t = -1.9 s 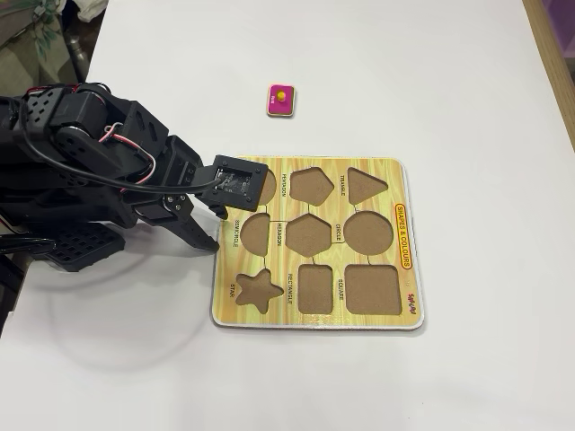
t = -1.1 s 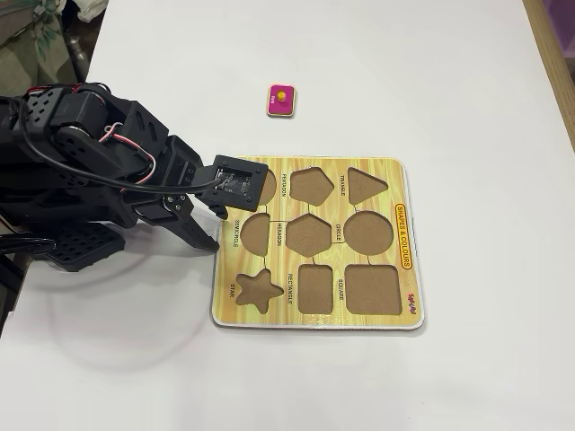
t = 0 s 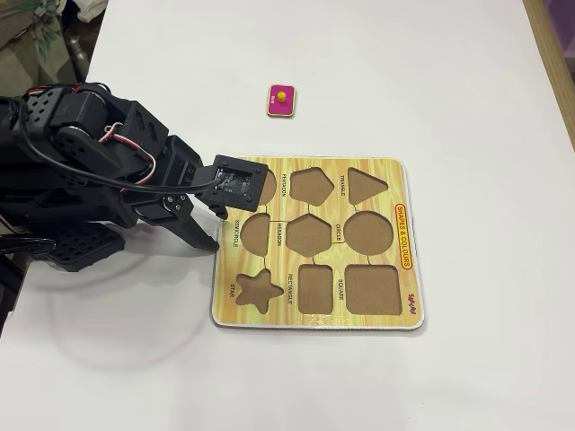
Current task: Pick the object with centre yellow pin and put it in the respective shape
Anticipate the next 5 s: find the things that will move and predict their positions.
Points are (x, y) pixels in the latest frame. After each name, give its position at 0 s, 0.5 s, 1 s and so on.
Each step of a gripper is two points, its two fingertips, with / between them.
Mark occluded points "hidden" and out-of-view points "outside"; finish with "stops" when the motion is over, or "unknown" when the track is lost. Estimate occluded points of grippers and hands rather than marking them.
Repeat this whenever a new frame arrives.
gripper: (225, 222)/(217, 248) (225, 222)/(217, 248) (222, 213)/(213, 239) (247, 166)/(239, 195) (245, 115)/(250, 139) (251, 70)/(264, 89) (261, 69)/(276, 85) (263, 93)/(277, 108) (278, 87)/(294, 101) (274, 94)/(290, 108) (270, 97)/(286, 111)

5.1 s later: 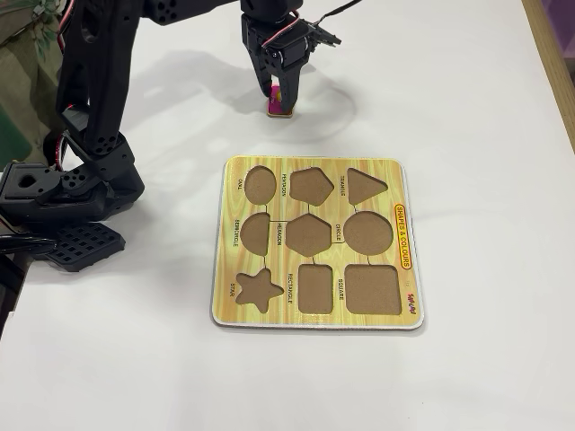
pink rectangle piece with yellow pin: (281, 101) (282, 100) (282, 99) (278, 96) (278, 104) (281, 138) (285, 194) (282, 250) (280, 300) (296, 327) (305, 313)
gripper: (268, 98)/(284, 112) (268, 98)/(277, 107) (275, 94)/(284, 102) (271, 100)/(274, 102) (272, 100)/(274, 103) (283, 131)/(286, 134) (284, 190)/(288, 193) (275, 247)/(279, 251) (271, 297)/(274, 302) (292, 320)/(295, 326) (310, 282)/(314, 287)

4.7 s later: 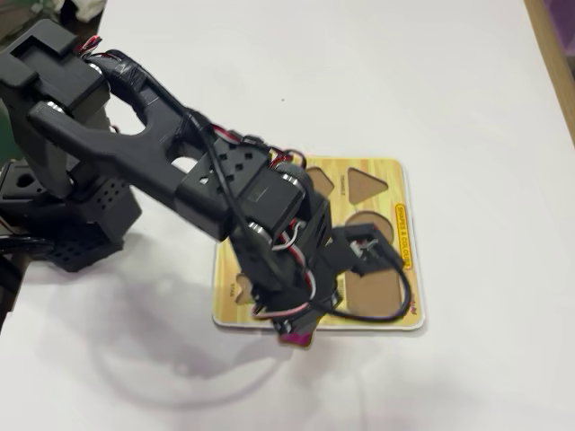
pink rectangle piece with yellow pin: (299, 322) (310, 306) (319, 291) (326, 280) (330, 278) (325, 278) (317, 281) (312, 287) (312, 290) (315, 291) (316, 291)
gripper: (298, 308)/(301, 314) (312, 279)/(316, 284) (315, 283)/(319, 288) (320, 269)/(325, 273) (326, 270)/(330, 274) (316, 270)/(320, 274) (308, 271)/(312, 275) (304, 282)/(308, 286) (304, 282)/(308, 286) (311, 284)/(315, 288) (313, 284)/(316, 289)

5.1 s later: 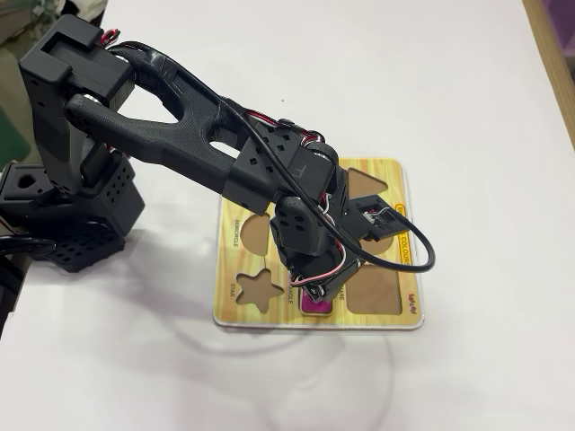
gripper: (313, 284)/(317, 288) (312, 280)/(316, 284) (309, 280)/(313, 284) (308, 280)/(345, 322) (324, 263)/(370, 307) (292, 237)/(319, 287) (268, 206)/(271, 261) (247, 199)/(233, 255) (246, 198)/(230, 254) (238, 219)/(224, 271) (224, 222)/(209, 273)

